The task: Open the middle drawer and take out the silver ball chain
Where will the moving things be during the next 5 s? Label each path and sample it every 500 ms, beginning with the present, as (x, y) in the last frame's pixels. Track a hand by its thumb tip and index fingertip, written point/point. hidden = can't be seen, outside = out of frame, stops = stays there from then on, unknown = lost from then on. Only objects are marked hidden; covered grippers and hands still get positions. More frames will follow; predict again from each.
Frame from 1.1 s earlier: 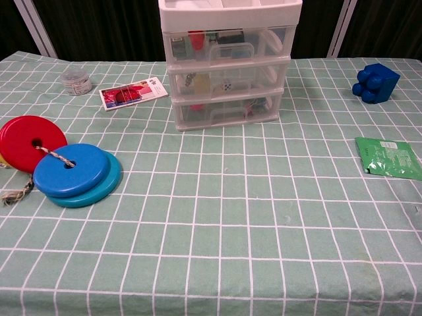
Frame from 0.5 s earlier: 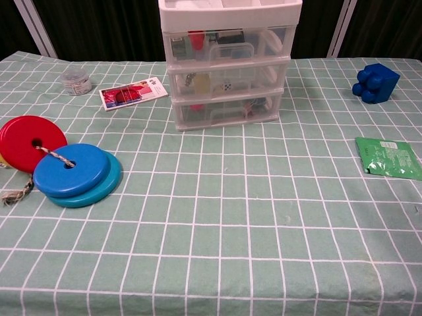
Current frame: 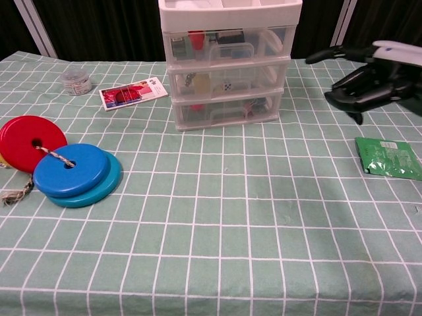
silver ball chain: (190, 79) (190, 79) (189, 79) (183, 77) (182, 78) (183, 80) (183, 80) (183, 80) (184, 81) (184, 89) (184, 103)
clear plastic middle drawer: (228, 75) (228, 75) (227, 75) (221, 74) (219, 77) (220, 82) (220, 82) (220, 82) (220, 82) (220, 91) (222, 104)
white three-drawer cabinet: (228, 61) (228, 61) (227, 61) (220, 60) stops
black and silver robot hand: (360, 123)/(307, 61) (276, 136)/(235, 84) (248, 140)/(213, 91) (237, 140)/(202, 91) (238, 146)/(201, 96) (241, 155)/(202, 104) (264, 163)/(216, 97) (303, 124)/(236, 67) (300, 118)/(234, 76) (305, 129)/(234, 98) (318, 146)/(237, 111)

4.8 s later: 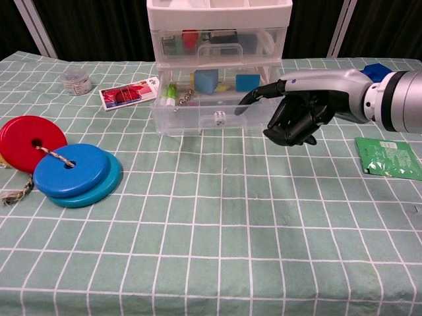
silver ball chain: (184, 100) (185, 107) (185, 107) (185, 107) (185, 107) (184, 107) (183, 107) (185, 111) (189, 112) (196, 88) (232, 103)
black and silver robot hand: (315, 144)/(237, 113) (324, 149)/(238, 109) (278, 104)/(229, 74) (227, 96)/(195, 76) (205, 103)/(179, 89) (198, 110)/(177, 99) (194, 114)/(179, 107) (194, 114)/(184, 109) (193, 114)/(188, 111) (201, 91)/(195, 86) (238, 105)/(233, 99)

